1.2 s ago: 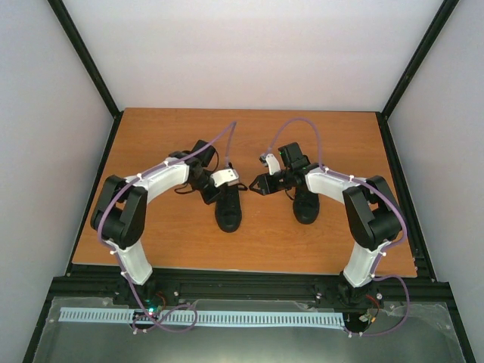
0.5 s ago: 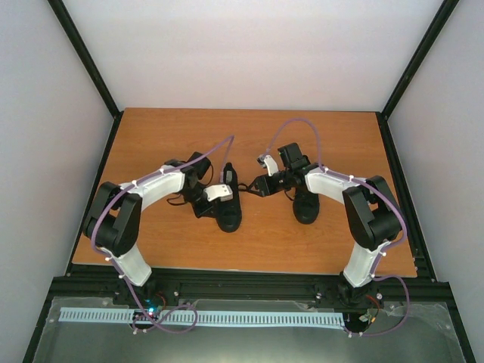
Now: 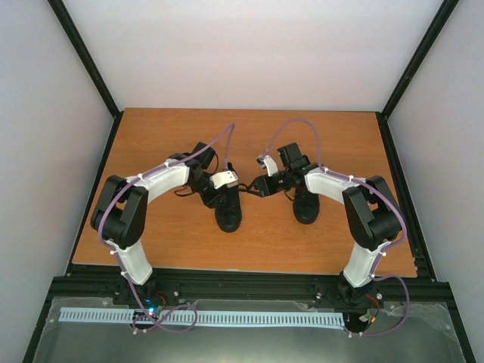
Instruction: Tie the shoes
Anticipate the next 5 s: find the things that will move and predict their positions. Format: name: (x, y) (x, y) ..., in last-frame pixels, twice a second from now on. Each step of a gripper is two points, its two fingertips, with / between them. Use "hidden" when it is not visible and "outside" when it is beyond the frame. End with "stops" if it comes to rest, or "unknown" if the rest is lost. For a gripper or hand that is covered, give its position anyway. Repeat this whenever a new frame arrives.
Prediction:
robot's left gripper: (222, 198)/(227, 206) (224, 194)/(227, 199) (223, 192)/(227, 199) (223, 192)/(226, 197) (224, 197)/(224, 197) (217, 206)/(217, 206) (214, 212)/(214, 213) (216, 192)/(220, 201) (222, 178)/(227, 189) (225, 185)/(228, 191) (225, 190)/(226, 194)
robot's right gripper: (247, 190)/(255, 187) (247, 190)/(255, 187) (247, 191)/(255, 188) (247, 193)/(254, 190) (244, 193)/(251, 190) (242, 193)/(249, 190) (233, 183)/(242, 181) (227, 183)/(233, 182) (231, 183)/(232, 183) (234, 180)/(234, 180) (236, 180)/(237, 180)

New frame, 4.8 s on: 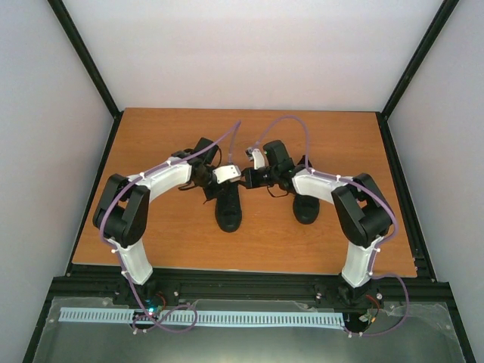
robot's left gripper: (225, 190)/(227, 195) (225, 191)/(226, 193) (225, 191)/(227, 194) (211, 180)/(214, 193) (207, 190)/(208, 200) (204, 186)/(204, 187) (201, 182)/(201, 182) (202, 181)/(204, 187) (203, 190)/(206, 200) (160, 154)/(179, 171) (131, 172)/(158, 175)
robot's right gripper: (235, 180)/(236, 180) (238, 181)/(238, 181) (241, 182)/(241, 182) (240, 186)/(240, 186) (240, 187)/(240, 187) (242, 192)/(243, 192) (243, 194)/(243, 194) (243, 188)/(247, 187) (245, 180)/(253, 178) (303, 147)/(325, 148) (350, 167)/(375, 182)

